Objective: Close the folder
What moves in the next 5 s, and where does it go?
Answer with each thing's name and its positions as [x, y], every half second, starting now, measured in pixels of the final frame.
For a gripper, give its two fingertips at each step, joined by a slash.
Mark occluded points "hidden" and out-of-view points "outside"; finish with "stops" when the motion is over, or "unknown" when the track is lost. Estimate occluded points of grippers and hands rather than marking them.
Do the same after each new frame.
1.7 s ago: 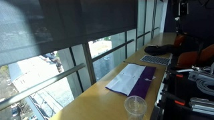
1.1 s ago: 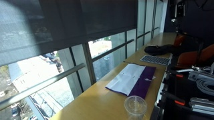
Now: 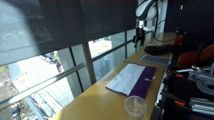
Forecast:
gripper: [141, 46]/[136, 48] [141, 52]/[137, 53] [139, 58]/[135, 59] [138, 62]/[135, 63] [137, 64]/[134, 65] [136, 64]/[133, 65] [134, 65]/[133, 65] [132, 63]/[132, 63] [132, 61]/[131, 61] [134, 62]/[133, 62] [133, 62]/[131, 62]

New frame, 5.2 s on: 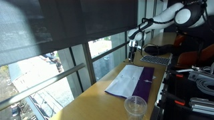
purple folder with white pages: [131, 81] [131, 81] [131, 83] [131, 84] [135, 76] [139, 68] [144, 60] [138, 59] [131, 65] [131, 70] [133, 72]
gripper: [133, 62]/[130, 62] [133, 64]/[130, 64] [131, 65]/[129, 65] [130, 66]/[129, 66] [129, 64]/[129, 64] [131, 55]/[131, 55] [135, 43]/[135, 43] [128, 46]/[128, 46] [120, 57]/[120, 57] [122, 65]/[122, 65] [125, 62]/[125, 64]

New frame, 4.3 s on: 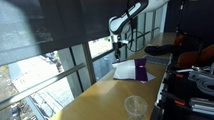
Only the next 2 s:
purple folder with white pages: [130, 70] [132, 71] [135, 72] [136, 73] [136, 73]
gripper: [119, 62]/[119, 62] [126, 65]/[126, 66] [123, 53]/[122, 56] [129, 44]/[126, 47] [138, 37]/[132, 39]

